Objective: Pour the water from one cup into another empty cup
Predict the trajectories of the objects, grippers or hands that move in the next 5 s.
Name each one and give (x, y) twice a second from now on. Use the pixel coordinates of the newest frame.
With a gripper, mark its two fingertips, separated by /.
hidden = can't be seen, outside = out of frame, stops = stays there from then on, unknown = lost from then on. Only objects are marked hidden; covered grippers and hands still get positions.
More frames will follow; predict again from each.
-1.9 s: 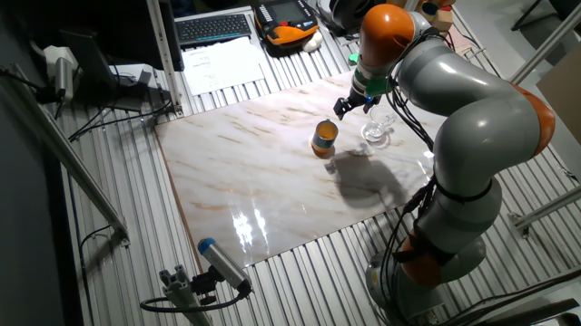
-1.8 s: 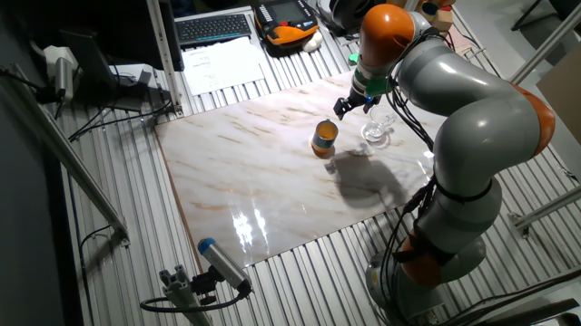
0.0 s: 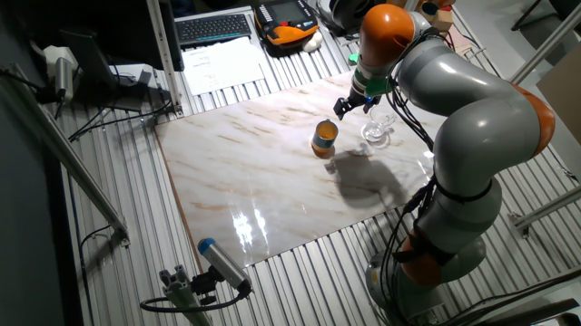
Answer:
gripper: (339, 117)/(362, 111) (339, 117)/(362, 111) (339, 117)/(362, 111) (341, 117)/(359, 114) (345, 117)/(354, 116) (349, 116)/(349, 116) stops

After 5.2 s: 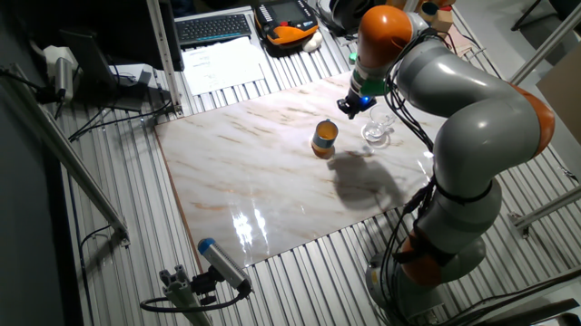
gripper: (349, 116)/(349, 116) (351, 117)/(351, 117) (356, 118)/(356, 118) (364, 116)/(364, 116) (372, 116)/(372, 116) stops

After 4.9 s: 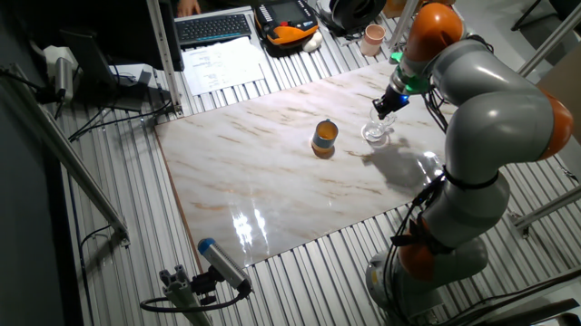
gripper: (378, 117)/(378, 117) (375, 115)/(375, 115) (374, 115)/(374, 115) (375, 115)/(375, 115) (374, 115)/(374, 115) (374, 115)/(374, 115) (374, 115)/(374, 115) (377, 113)/(377, 113) (384, 109)/(384, 109) (389, 110)/(389, 110) (394, 110)/(394, 110)

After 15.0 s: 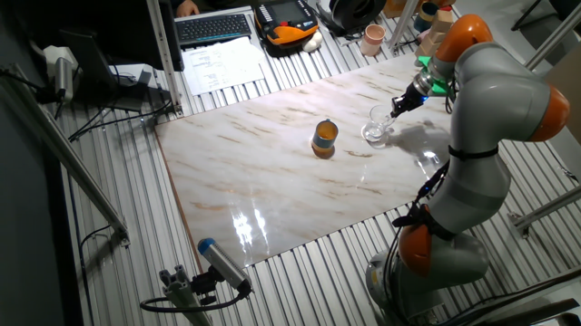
clear glass mug: (379, 122) (379, 123) (380, 122) (379, 120) (377, 116) (373, 114) (369, 116) (368, 117) (366, 120) (364, 122) (362, 124)
gripper: (389, 115)/(391, 115) (390, 115)/(390, 115) (390, 114)/(391, 114) (391, 110)/(391, 110) (388, 107)/(388, 107) (385, 106)/(385, 106) (379, 109)/(380, 109) (378, 109)/(379, 109) (376, 111)/(377, 111) (375, 113)/(376, 113) (372, 117)/(373, 117)

